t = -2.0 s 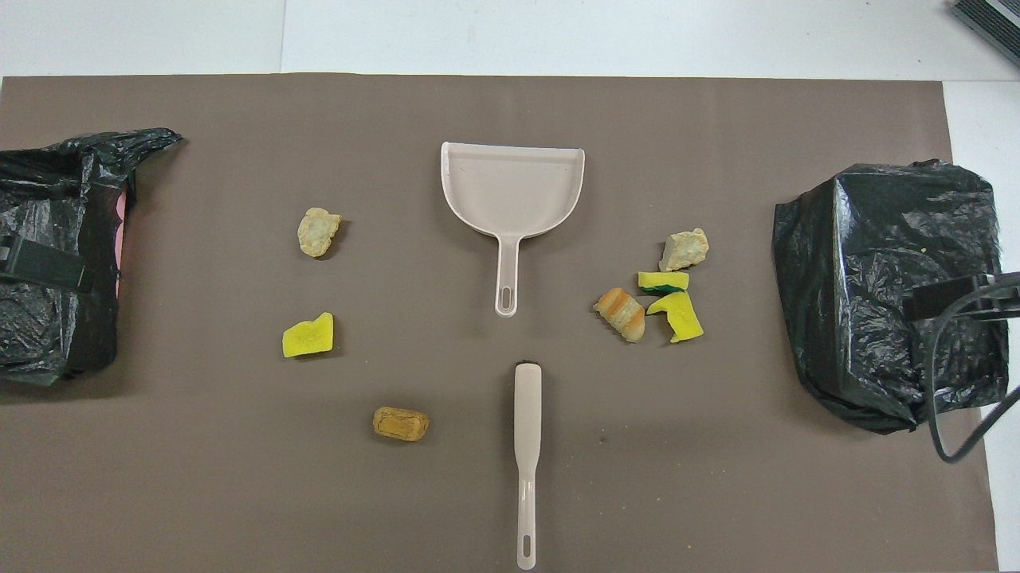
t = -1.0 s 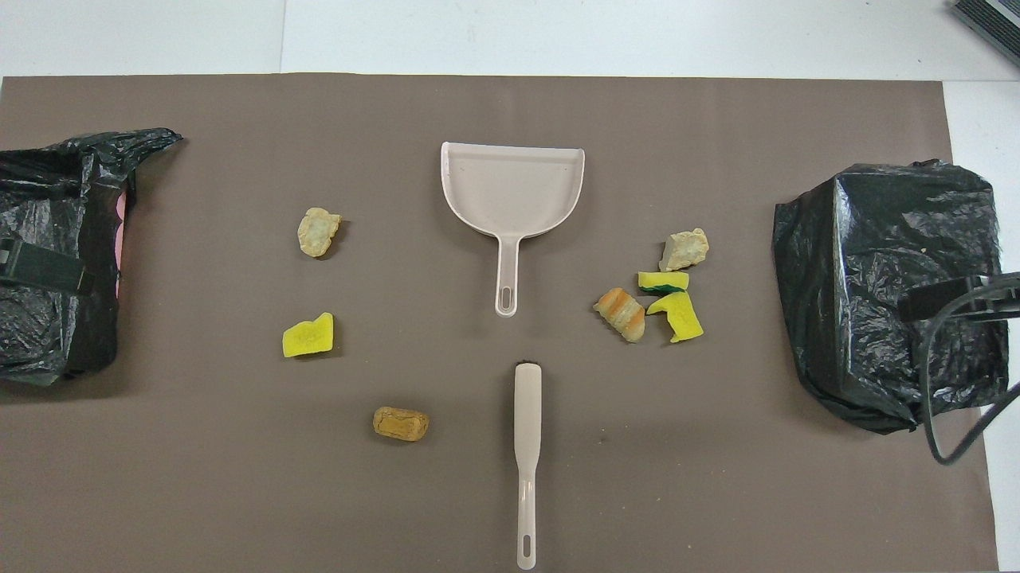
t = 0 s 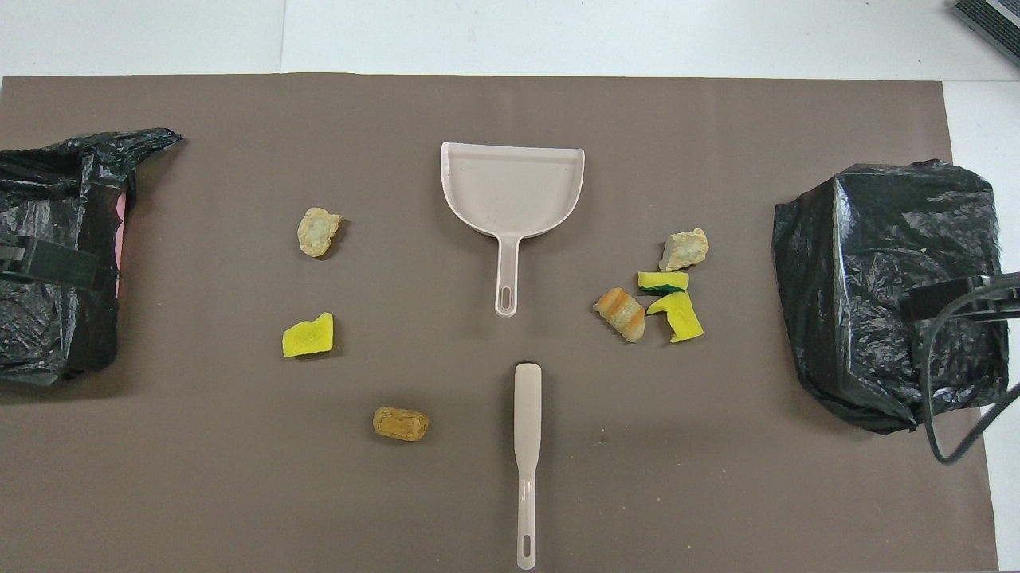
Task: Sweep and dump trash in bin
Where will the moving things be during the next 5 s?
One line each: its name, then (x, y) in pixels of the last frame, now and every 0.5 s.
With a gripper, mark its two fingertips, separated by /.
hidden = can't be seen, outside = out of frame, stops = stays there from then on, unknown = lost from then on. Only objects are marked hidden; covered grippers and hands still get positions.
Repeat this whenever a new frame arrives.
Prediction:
beige hand brush: (528, 457) (528, 457) (528, 457) (528, 457) (528, 457) (528, 457) (516, 460) (483, 470) (445, 482) (339, 419) (267, 384)
yellow sponge piece: (309, 336) (309, 336) (309, 336) (309, 336) (309, 336) (309, 336) (309, 336) (309, 336) (309, 336) (296, 325) (291, 318)
brown nugget: (400, 423) (400, 423) (400, 423) (400, 423) (400, 423) (400, 423) (400, 423) (400, 423) (400, 423) hidden (303, 403)
robot's left gripper: (106, 282)/(11, 269) (231, 308)/(142, 294) (406, 373)/(326, 363) (517, 447)/(447, 439) (556, 485)/(494, 476) (554, 506)/(497, 494) (528, 503)/(511, 499) (472, 519)/(455, 516) (418, 526)/(401, 522) (332, 454)/(315, 453) (271, 413)/(252, 414)
robot's right gripper: (1000, 304)/(909, 309) (999, 304)/(908, 309) (999, 304)/(908, 309) (999, 304)/(908, 309) (999, 304)/(908, 309) (999, 304)/(908, 309) (999, 304)/(908, 309) (961, 295)/(868, 295) (850, 279)/(764, 275) (710, 270)/(636, 256) (594, 272)/(530, 259)

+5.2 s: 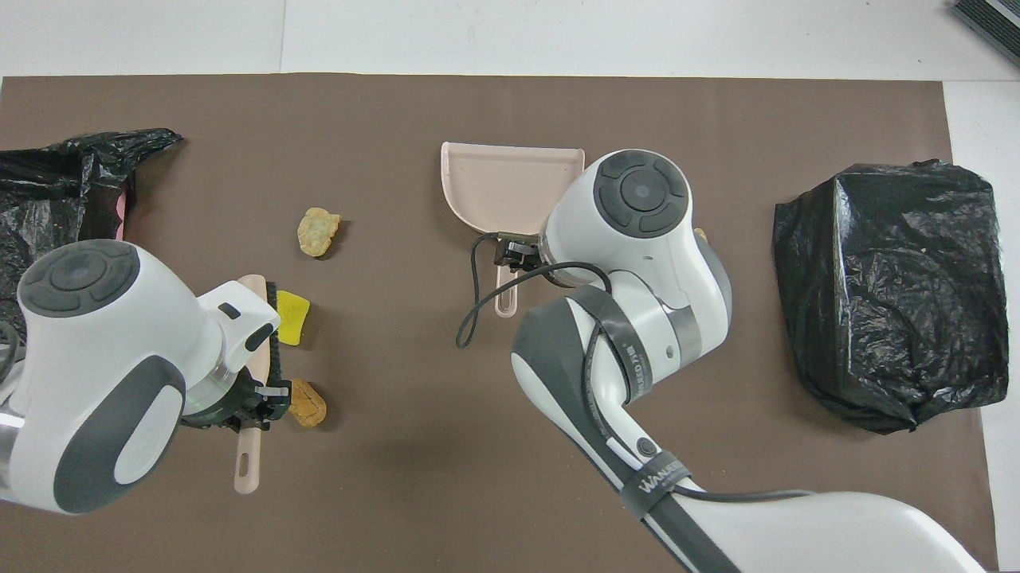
beige dustpan: (512, 204) (512, 204) (512, 204) (512, 204) (513, 201) (517, 194) (521, 180) (514, 227) (497, 284) (481, 321) (467, 343)
beige hand brush: (252, 379) (241, 421) (253, 479) (297, 479) (310, 431) (291, 376) (269, 352) (263, 352) (262, 355) (264, 363) (282, 366)
yellow sponge piece: (290, 317) (288, 317) (288, 317) (288, 317) (288, 311) (287, 299) (287, 294) (289, 294) (293, 294) (299, 292) (328, 290)
brown nugget: (303, 403) (303, 403) (304, 403) (306, 404) hidden (296, 334) (312, 339) (312, 339) (313, 339) (316, 337) (328, 337)
robot's left gripper: (262, 420)/(242, 424) (258, 457)/(238, 468) (293, 496)/(277, 512) (358, 479)/(349, 496) (364, 428)/(358, 445) (333, 379)/(324, 394) (304, 382)/(290, 392) (281, 383)/(265, 389) (276, 398)/(259, 401) (278, 400)/(261, 402) (320, 407)/(304, 407)
robot's right gripper: (575, 279)/(512, 267) (539, 288)/(479, 281) (545, 284)/(486, 279) (543, 278)/(484, 273) (526, 280)/(494, 277) (521, 265)/(501, 264) (552, 261)/(529, 264) (584, 303)/(567, 318) (588, 336)/(580, 356) (560, 357)/(553, 377) (544, 375)/(538, 395)

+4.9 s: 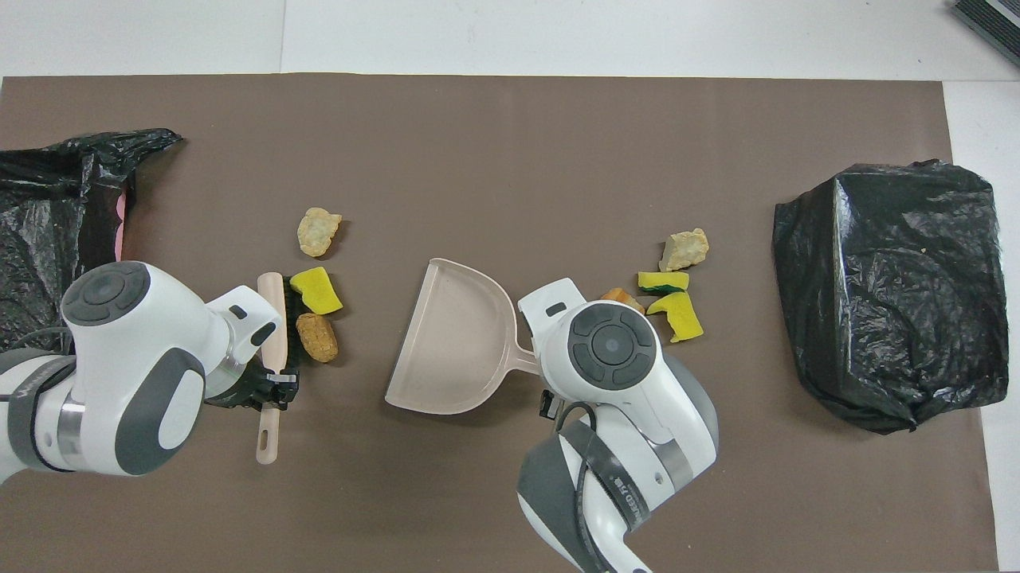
beige dustpan: (469, 342) (456, 349) (453, 352) (453, 349) (453, 349) (453, 349) (453, 349) (453, 348) (457, 344) (493, 285) (613, 207)
beige hand brush: (271, 363) (359, 391) (360, 374) (288, 293) (247, 225) (285, 249) (353, 308) (368, 329) (352, 369) (382, 428) (455, 505)
toasted bread chunk: (319, 231) (319, 231) (319, 231) (319, 231) (319, 231) (349, 262) (397, 310) (414, 326) (430, 344) (462, 282) (578, 205)
yellow sponge piece: (316, 290) (409, 296) (449, 301) (457, 300) (457, 299) (457, 299) (457, 299) (458, 300) (465, 304) (504, 244) (629, 168)
brown nugget: (317, 336) (400, 343) (433, 347) (438, 346) (438, 345) (438, 345) (438, 345) (440, 346) (460, 355) (493, 295) (610, 224)
robot's left gripper: (310, 405)/(294, 405) (380, 433)/(364, 432) (379, 427)/(362, 425) (284, 335)/(266, 332) (223, 260)/(207, 254) (245, 281)/(233, 271) (332, 358)/(321, 346) (348, 408)/(334, 399) (343, 411)/(325, 409) (393, 471)/(374, 472) (467, 556)/(450, 558)
robot's right gripper: (549, 372)/(543, 391) (543, 376)/(536, 395) (543, 375)/(536, 395) (543, 376)/(535, 395) (543, 376)/(534, 395) (543, 376)/(534, 395) (543, 376)/(534, 395) (543, 376)/(534, 395) (545, 371)/(537, 389) (582, 325)/(571, 343) (706, 267)/(690, 284)

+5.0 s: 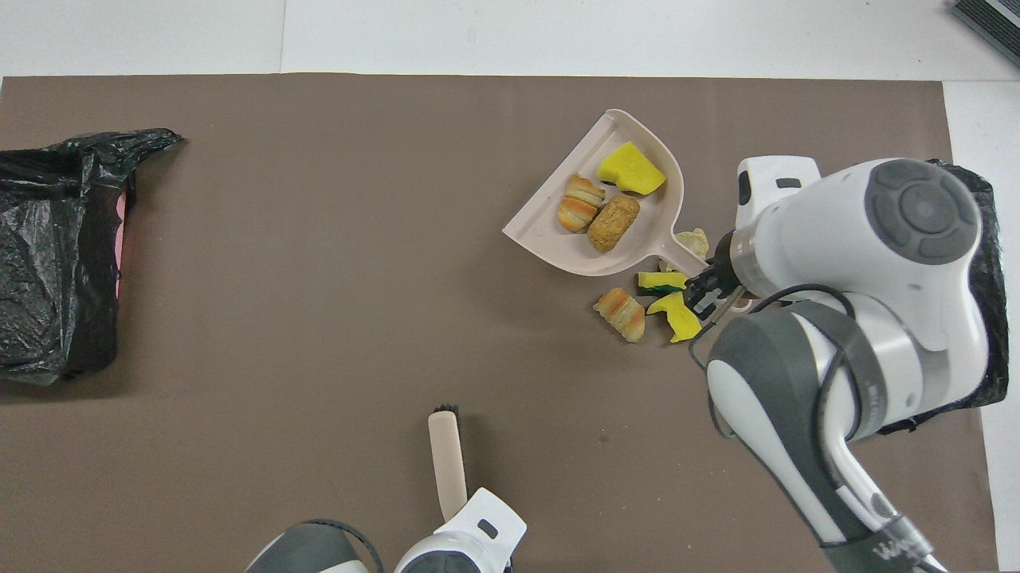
beige dustpan: (615, 205) (773, 201) (928, 254) (1018, 276) (1018, 270) (1018, 270) (1018, 292) (1018, 309) (1008, 317) (999, 321) (954, 321)
beige hand brush: (456, 506) (464, 522) stops
toasted bread chunk: (580, 204) (726, 199) (878, 265) (970, 293) (950, 296) (924, 297) (921, 307) (921, 309) (921, 309) (921, 309) hidden
yellow sponge piece: (631, 167) (778, 161) (919, 216) (1006, 241) (988, 245) (986, 251) (968, 284) (959, 319) (929, 345) (928, 345) hidden
brown nugget: (612, 223) (765, 218) (926, 272) (1016, 296) (996, 299) (970, 319) (941, 347) (893, 360) stops
robot's left gripper: (468, 557)/(450, 559) outside outside outside outside (477, 516)/(417, 514) (392, 361)/(318, 352) (235, 281)/(140, 272) (115, 281)/(15, 270) (61, 281)/outside (70, 311)/outside
robot's right gripper: (708, 267)/(692, 284) (880, 257)/(866, 275) outside outside outside outside outside outside outside outside outside

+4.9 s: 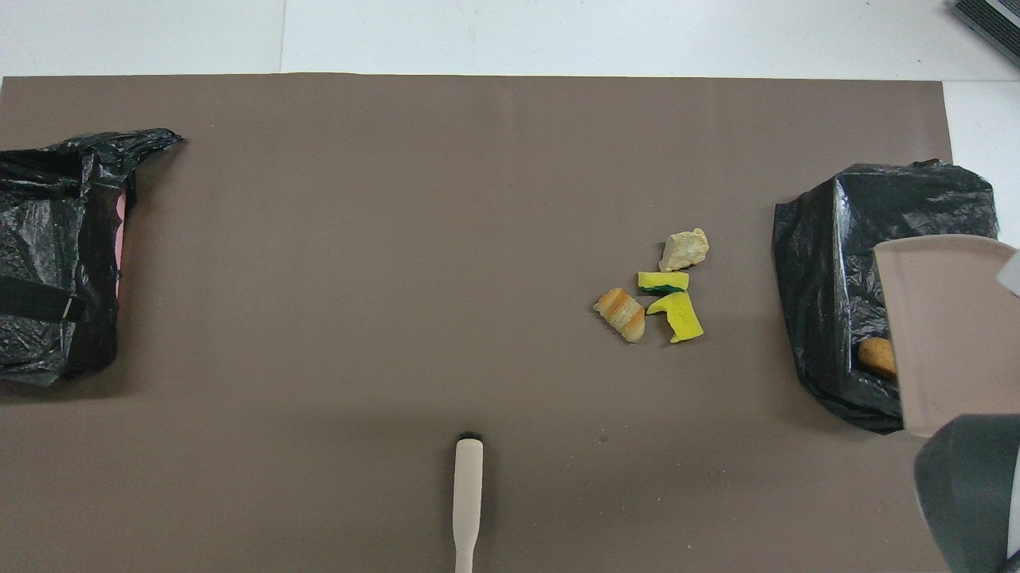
beige dustpan: (975, 329) (870, 290) (711, 234) (619, 220) (520, 219) (478, 218) (465, 220) stops
robot's left gripper: (72, 310)/outside (64, 310)/outside (70, 301)/outside (71, 301)/outside (73, 301)/outside (80, 301)/outside (82, 293)/outside (95, 285)/(0, 273) (219, 235)/(138, 215) (374, 227)/(302, 208) (480, 259)/(418, 248)
robot's right gripper: outside (1006, 316)/(990, 344) (762, 303)/(738, 320) (567, 300)/(543, 302) (477, 286)/(456, 285) (475, 288)/(455, 287) (480, 292)/(451, 292) (507, 296)/(444, 297) (528, 342)/(457, 342) (510, 502)/(440, 496) outside

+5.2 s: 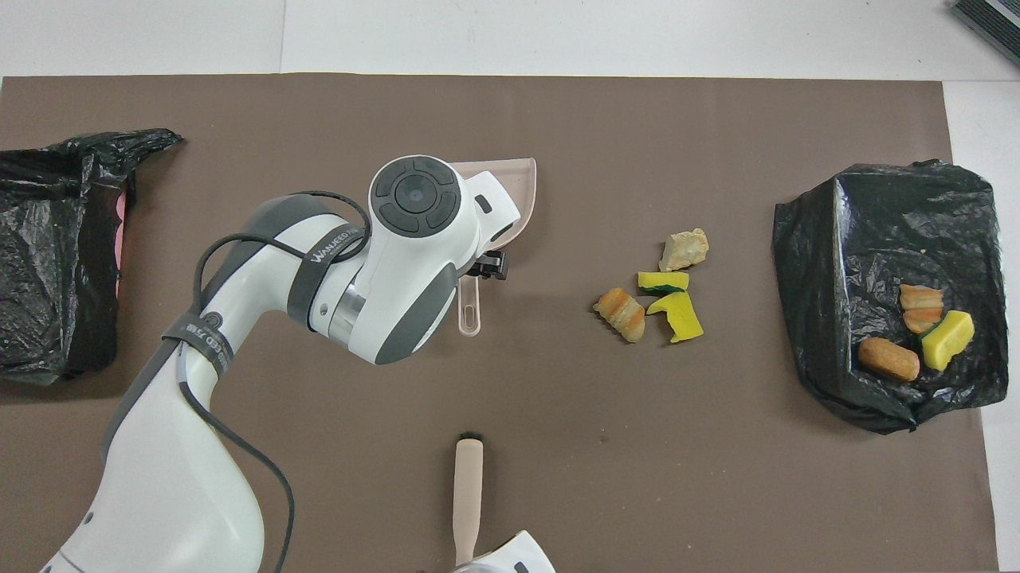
beige dustpan: (465, 221) (465, 221) (465, 221) (477, 221) (477, 225) (480, 245) (490, 276) (503, 307) (507, 317) stops
beige hand brush: (467, 527) (467, 527) (467, 527) (480, 517) (509, 505) (574, 458) (666, 369) (754, 267) (726, 298) (679, 330) (658, 342)
orange-striped bread chunk: (620, 314) (620, 314) (620, 314) (620, 314) (620, 314) (620, 314) (620, 314) (620, 314) (620, 314) (608, 319) (596, 322)
pale bread chunk: (685, 248) (685, 248) (685, 248) (685, 248) (685, 248) (685, 248) (685, 248) (685, 248) (668, 257) (629, 243) (622, 240)
yellow-green sponge piece: (663, 282) (663, 282) (663, 282) (663, 282) (663, 282) (663, 282) (663, 282) (663, 282) (657, 289) (614, 274) (606, 272)
notched yellow sponge piece: (677, 315) (677, 315) (677, 315) (677, 315) (677, 315) (677, 315) (677, 315) (677, 315) (676, 315) (652, 329) (633, 339)
robot's left gripper: (483, 270)/(423, 260) (492, 279)/(434, 272) (479, 286)/(458, 284) (480, 288)/(460, 286) (437, 298)/(419, 288) (416, 308)/(405, 289) (418, 322)/(411, 302) (429, 341)/(423, 320) (431, 351)/(425, 331) stops
robot's right gripper: outside outside outside (475, 570)/(458, 566) (548, 546)/(529, 542) (641, 458)/(621, 458) (744, 354)/(725, 358) (788, 293)/(770, 300) (758, 325)/(742, 331) (703, 369)/(686, 373) (623, 406)/(606, 407)

